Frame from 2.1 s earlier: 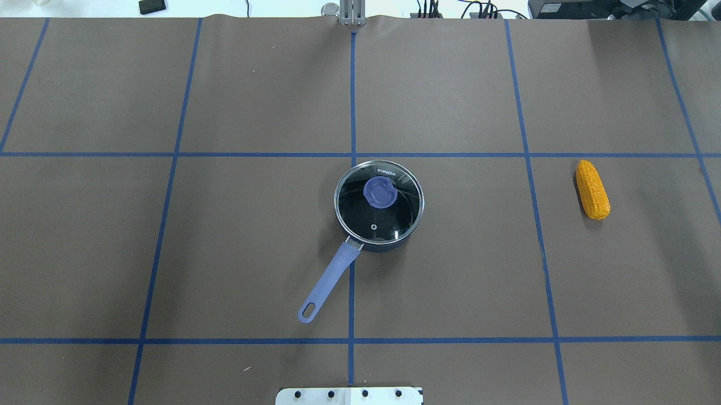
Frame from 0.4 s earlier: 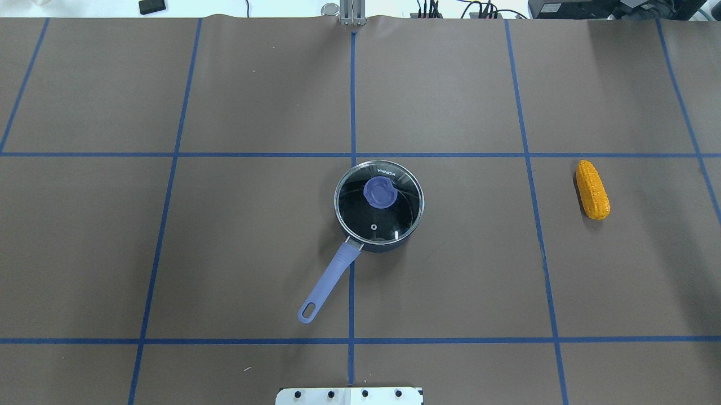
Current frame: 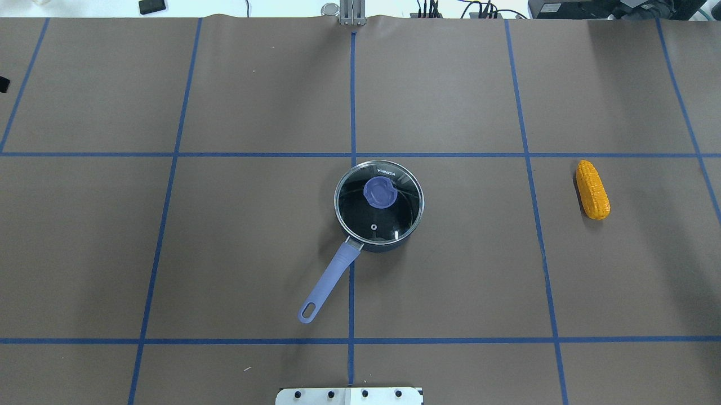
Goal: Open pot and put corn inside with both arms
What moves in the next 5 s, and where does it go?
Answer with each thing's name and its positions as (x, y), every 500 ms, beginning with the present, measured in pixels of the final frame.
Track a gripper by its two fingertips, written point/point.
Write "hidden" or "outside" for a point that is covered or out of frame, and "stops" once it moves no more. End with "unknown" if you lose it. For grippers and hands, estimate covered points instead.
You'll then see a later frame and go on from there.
glass lid with blue knob: (380, 201) (380, 201) (380, 201) (380, 201) (380, 201) (380, 201) (380, 201) (381, 201) (338, 194) (281, 185) (168, 187)
robot's left gripper: outside/(15, 87) (143, 112)/(188, 118) (257, 147)/(307, 145) (343, 163)/(392, 156) (359, 181)/(405, 175) (361, 195)/(407, 189) (362, 198)/(405, 193) (367, 196)/(398, 193) (364, 187)/(397, 184) (270, 174)/(305, 178) (143, 172)/(178, 183)
robot's right gripper: outside outside outside outside outside outside outside outside outside outside (674, 165)/(717, 162)

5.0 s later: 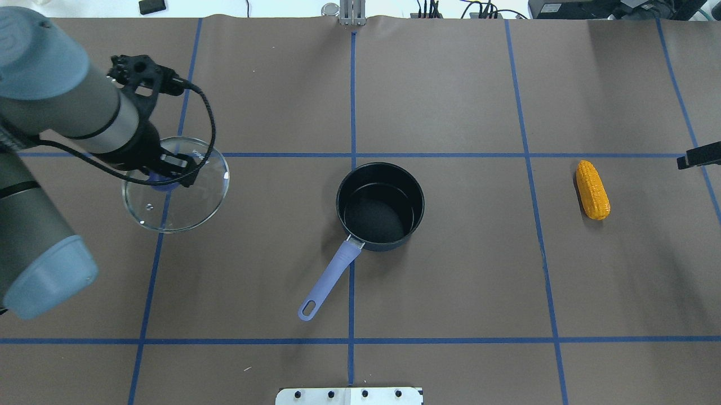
glass lid with blue knob: (176, 185) (99, 209) (86, 219) (78, 229) (83, 231) (92, 227) stops
yellow corn cob: (593, 189) (593, 189) (593, 189) (593, 189) (593, 189) (593, 189) (593, 189) (590, 187) (587, 186) (565, 171) (493, 150)
robot's left gripper: (154, 171)/(188, 181) (74, 194)/(106, 209) (39, 218)/(68, 233) (49, 221)/(75, 234) (63, 218)/(88, 230) (62, 210)/(99, 228) (54, 203)/(89, 222) (24, 180)/(59, 200) (20, 175)/(55, 195) (20, 175)/(55, 194) outside/(7, 173)
robot's right gripper: (681, 164)/outside (621, 182)/(663, 181) (583, 186)/(623, 183) (572, 179)/(611, 175) (575, 175)/(614, 171) (575, 174)/(614, 170) (570, 177)/(608, 173) (578, 183)/(615, 179) (580, 191)/(597, 188) (556, 173)/(572, 170) (479, 146)/(497, 146)

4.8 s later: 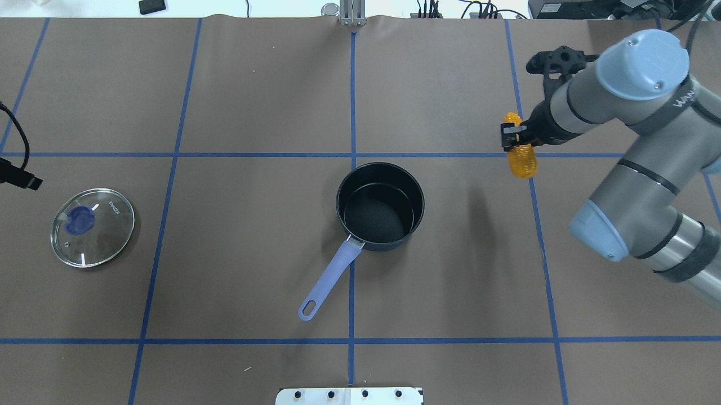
yellow corn cob: (519, 145) (446, 160) (408, 183) (375, 205) (375, 211) (382, 213) (387, 214) stops
robot's left gripper: outside/(37, 185) outside outside outside outside outside outside outside outside outside outside
robot's right gripper: (508, 149)/(525, 147) (435, 158)/(453, 159) (378, 185)/(396, 186) (364, 200)/(383, 201) (358, 187)/(400, 191) (415, 136)/(460, 140) (548, 92)/(593, 84) (676, 106)/(720, 95) outside outside outside

